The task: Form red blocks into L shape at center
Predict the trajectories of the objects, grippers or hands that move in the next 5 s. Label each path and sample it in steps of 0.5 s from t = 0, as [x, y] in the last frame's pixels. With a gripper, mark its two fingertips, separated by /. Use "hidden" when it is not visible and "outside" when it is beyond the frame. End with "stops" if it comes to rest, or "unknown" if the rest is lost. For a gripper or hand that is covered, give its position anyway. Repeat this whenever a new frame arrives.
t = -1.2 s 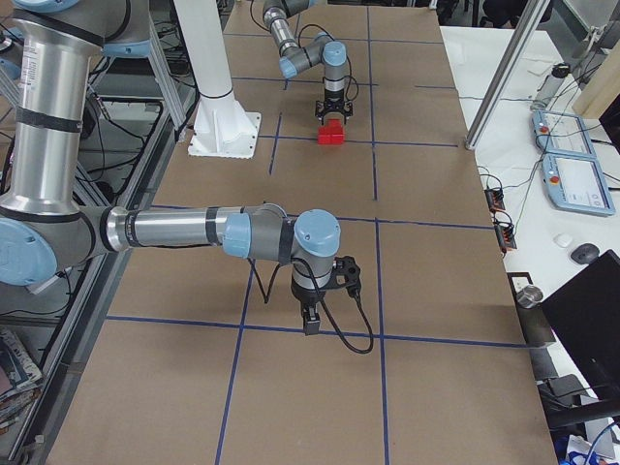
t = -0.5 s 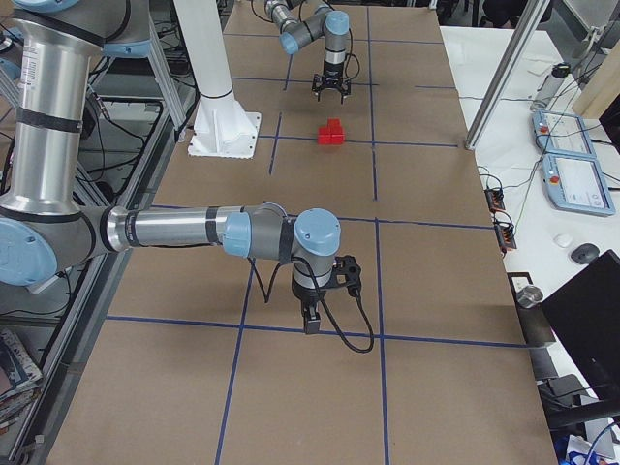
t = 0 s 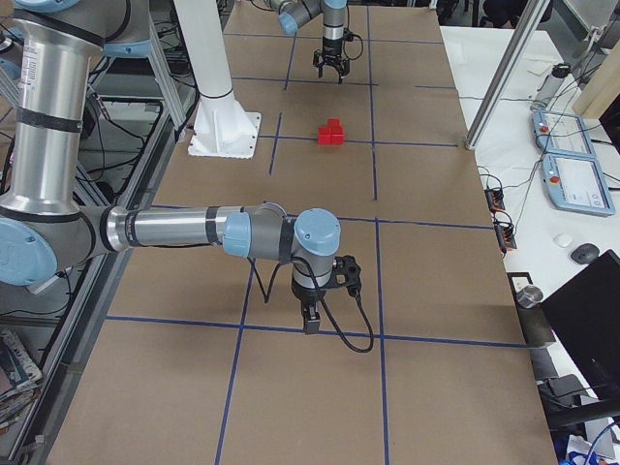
robot's left gripper: [321, 81]/[339, 86] [326, 55]/[338, 63] [334, 25]/[338, 34] [337, 1]/[334, 10] outside stops

